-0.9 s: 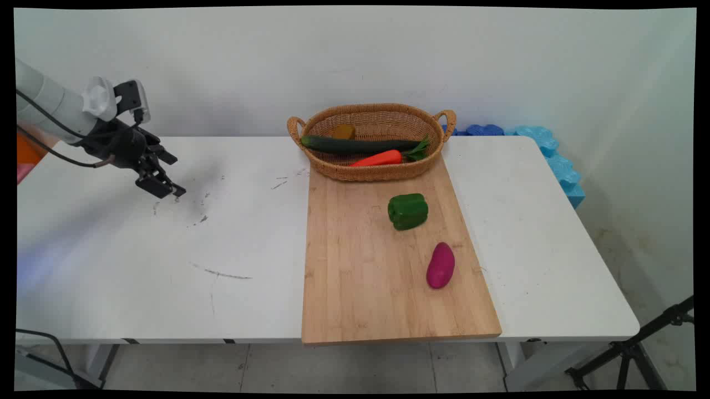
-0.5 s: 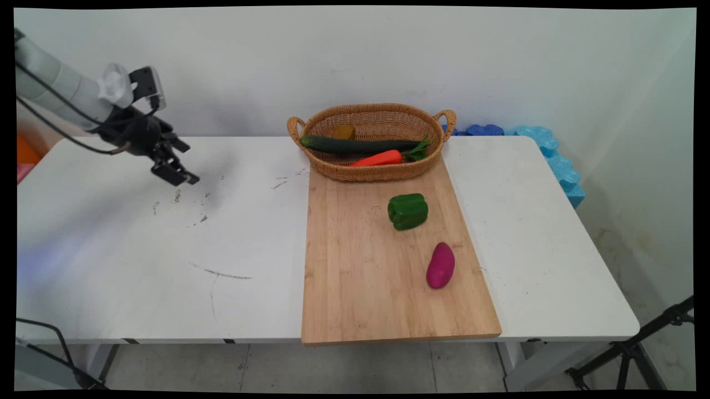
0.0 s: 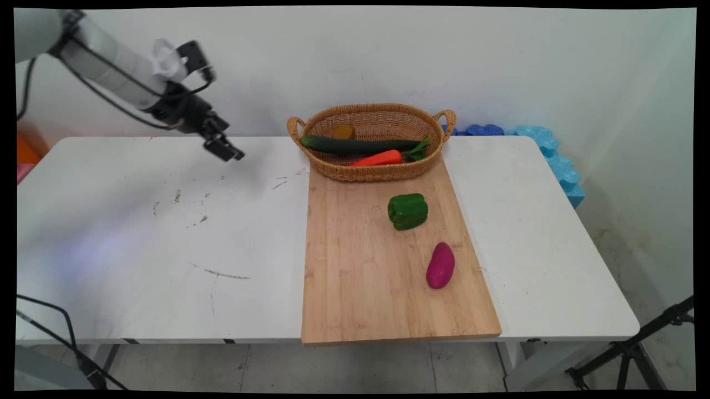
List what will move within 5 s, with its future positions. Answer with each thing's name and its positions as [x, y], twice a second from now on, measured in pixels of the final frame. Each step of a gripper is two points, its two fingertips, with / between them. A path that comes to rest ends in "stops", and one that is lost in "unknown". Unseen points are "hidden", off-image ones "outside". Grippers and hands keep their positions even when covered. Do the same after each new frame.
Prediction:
yellow-brown potato: [342, 135] [342, 135] [342, 135] [342, 135] [342, 135] [342, 135] [344, 134] [346, 131] [351, 122] [354, 116] [355, 124]
black two-finger gripper: [241, 156]/[227, 126] [285, 140]/[267, 115] [325, 127]/[307, 109] [346, 124]/[329, 112] [356, 131]/[338, 120] [364, 136]/[342, 125] [362, 137]/[344, 128] [364, 133]/[347, 124] [368, 121]/[351, 113] [371, 116]/[355, 108] [371, 126]/[356, 115]

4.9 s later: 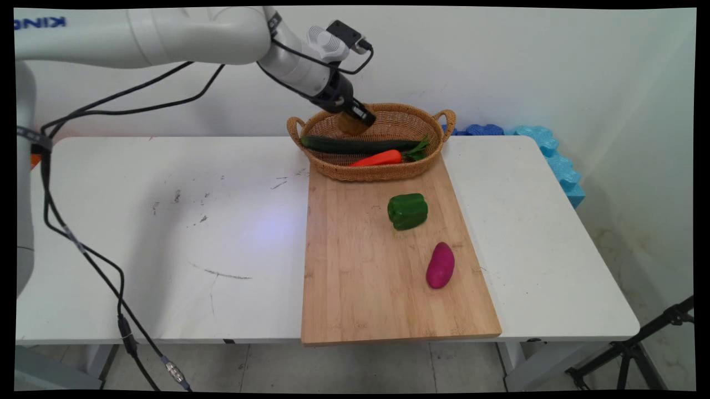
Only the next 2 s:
yellow-brown potato: [355, 121] [353, 147] [348, 178] [346, 204] [347, 215]
black two-finger gripper: [372, 122]/[356, 112] [366, 152]/[356, 138] [361, 185]/[353, 169] [358, 212]/[351, 195] [358, 224]/[353, 206]

